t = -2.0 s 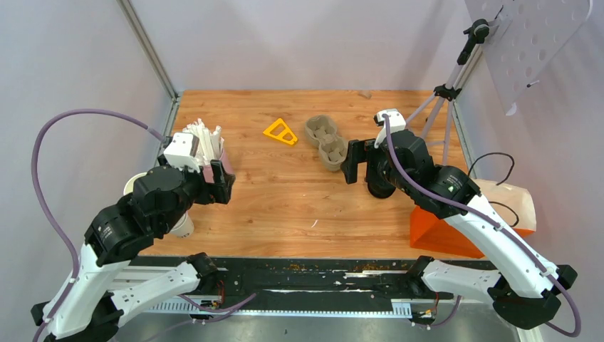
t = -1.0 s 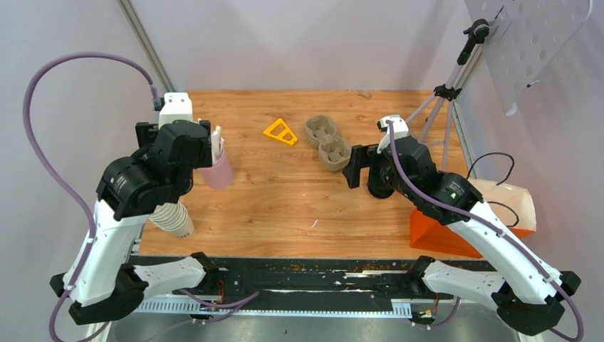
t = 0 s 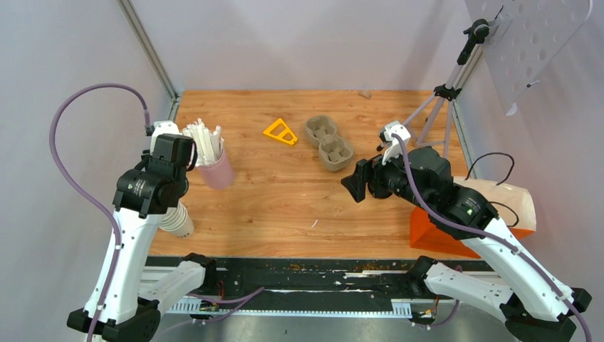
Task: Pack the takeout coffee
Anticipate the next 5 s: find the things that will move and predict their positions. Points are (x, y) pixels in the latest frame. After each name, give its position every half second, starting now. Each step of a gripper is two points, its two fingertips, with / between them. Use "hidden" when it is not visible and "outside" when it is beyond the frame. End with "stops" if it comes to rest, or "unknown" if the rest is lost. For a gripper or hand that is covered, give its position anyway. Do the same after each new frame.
white paper cup: hidden hidden hidden hidden (144, 155) (191, 161) (259, 183) (284, 197) hidden (290, 200) (290, 200)
robot's left gripper: (156, 180)/(167, 179) (160, 178)/(161, 178) (158, 173)/(158, 173) (156, 166)/(156, 166) (142, 154)/(142, 154) (190, 138)/(190, 138) (266, 170)/(266, 170) (289, 185)/(289, 185) (302, 198)/(305, 199) (280, 173)/(307, 181) (242, 172)/(271, 182)
robot's right gripper: (342, 180)/(368, 166) (342, 180)/(368, 166) (339, 181)/(365, 167) (336, 183)/(360, 168) (332, 184)/(356, 168) (339, 177)/(365, 163) (349, 177)/(376, 165) (359, 176)/(387, 165) (359, 177)/(388, 166) (355, 181)/(384, 170) (354, 176)/(377, 170)

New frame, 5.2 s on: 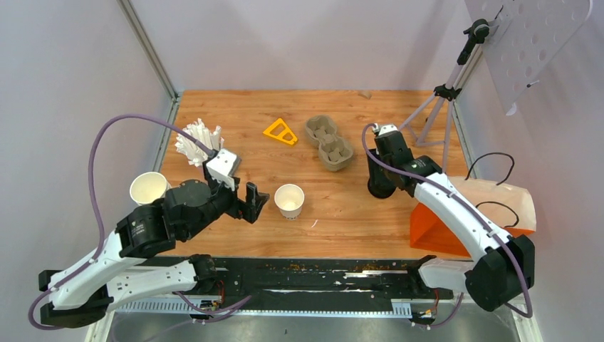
black cup lid: (381, 180) (381, 180) (381, 180) (381, 180) (380, 181) (378, 181) (378, 181) (378, 181) (378, 178) (376, 170) (343, 171)
robot's left gripper: (242, 180)/(269, 195) (250, 193)/(275, 210) (251, 192)/(275, 209) (252, 192)/(276, 209) (253, 193)/(277, 210) (253, 193)/(277, 210) (253, 193)/(277, 210) (253, 193)/(276, 210) (253, 193)/(277, 210) (252, 192)/(276, 208) (264, 189)/(285, 212)
robot's right gripper: (373, 177)/(386, 174) (371, 177)/(375, 176) (373, 178)/(374, 178) (371, 176)/(372, 176) (369, 177)/(370, 177) (367, 176)/(367, 176) (366, 175)/(369, 175) (368, 176)/(369, 176) (369, 172)/(369, 172) (370, 166)/(371, 166) (339, 166)/(340, 166)

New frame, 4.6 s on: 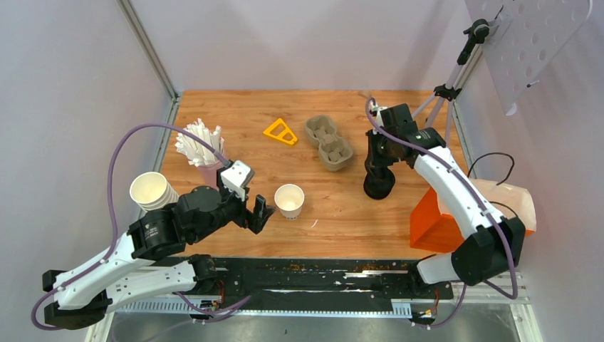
black cup lid: (376, 167) (332, 177) (302, 193) (301, 192) (300, 192) (300, 192) (299, 195) (287, 188) (285, 184) (288, 198) (285, 198)
robot's left gripper: (251, 190)/(275, 207) (272, 188)/(289, 215) (287, 182)/(301, 213) (290, 178)/(306, 209) (290, 178)/(306, 209) (291, 178)/(307, 209) (294, 182)/(307, 210) (280, 180)/(295, 205) (265, 171)/(285, 191) (271, 185)/(288, 206) (274, 186)/(290, 206)
robot's right gripper: (367, 163)/(368, 163) (325, 174)/(325, 174) (301, 188)/(301, 188) (300, 187)/(301, 187) (300, 187)/(300, 187) (300, 187)/(300, 187) (300, 189)/(300, 188) (305, 188)/(315, 187) (322, 185)/(344, 181) (340, 183)/(365, 178) (342, 182)/(369, 176)

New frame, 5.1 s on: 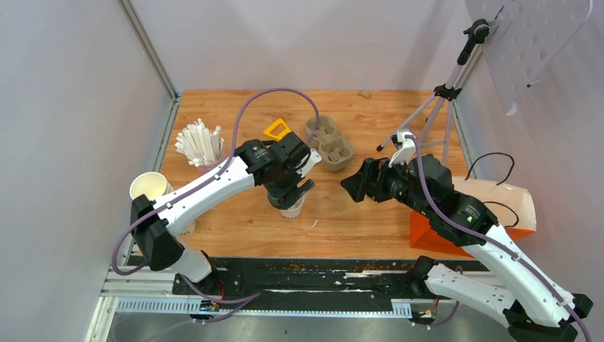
black cup lid: (284, 197) (285, 198) (287, 199) (281, 217) (277, 246) (276, 254) (276, 254) (275, 254) (273, 253) (273, 253) (274, 248)
robot's left gripper: (273, 186)/(289, 205) (275, 188)/(290, 208) (278, 189)/(293, 208) (279, 191)/(293, 210) (284, 177)/(298, 196) (240, 127)/(271, 144) (204, 134)/(239, 147) (193, 142)/(228, 153) stops
robot's right gripper: (342, 182)/(368, 176) (341, 182)/(368, 176) (343, 182)/(369, 176) (344, 182)/(370, 175) (341, 185)/(366, 177) (303, 220)/(320, 207) (285, 271)/(288, 253) (296, 276)/(292, 266) (291, 271)/(287, 262) (287, 269)/(282, 260) (279, 263)/(278, 262)

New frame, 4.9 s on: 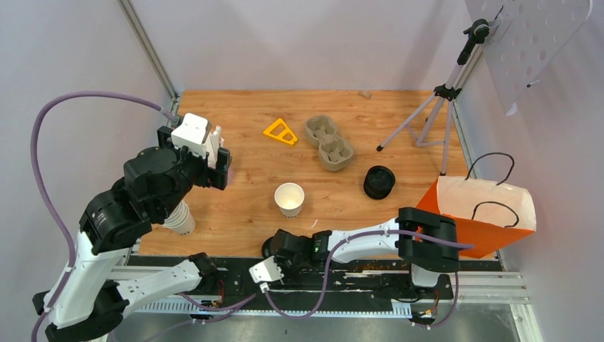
black cup lid: (276, 251) (271, 236) (297, 168) (291, 172) (291, 174) (291, 175) (292, 175) (285, 172) (283, 170) (287, 186) (289, 192)
robot's left gripper: (197, 144)/(231, 157) (202, 145)/(236, 160) (229, 156)/(255, 180) (259, 161)/(278, 191) (275, 157)/(291, 189) (282, 161)/(296, 195) (285, 163)/(297, 194) (279, 164)/(291, 191) (270, 163)/(287, 183) (273, 182)/(290, 198) (278, 186)/(293, 203)
robot's right gripper: (281, 265)/(280, 263) (273, 251)/(273, 250) (294, 176)/(294, 175) (290, 174)/(291, 174) (289, 177)/(290, 177) (290, 178)/(290, 178) (292, 178)/(292, 177) (291, 179)/(292, 177) (313, 181)/(335, 170) (334, 182)/(359, 171) (340, 182)/(366, 170)

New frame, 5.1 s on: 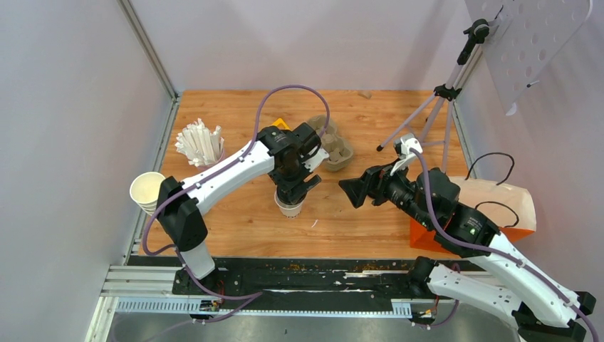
robot's left gripper: (279, 185)/(294, 203) (277, 188)/(292, 207) (277, 188)/(293, 209) (279, 170)/(298, 190) (258, 171)/(276, 177) (268, 184)/(277, 187) (270, 190)/(280, 192) (276, 191)/(281, 192) (278, 189)/(283, 191) (280, 189)/(285, 190) (279, 197)/(286, 197)
robot's right gripper: (339, 182)/(365, 170) (339, 183)/(365, 171) (341, 183)/(367, 170) (335, 186)/(361, 174) (316, 192)/(328, 186) (303, 184)/(311, 181) (298, 185)/(305, 181) (298, 188)/(302, 185) (299, 187)/(301, 186) (300, 188)/(303, 186) (301, 190)/(308, 186)

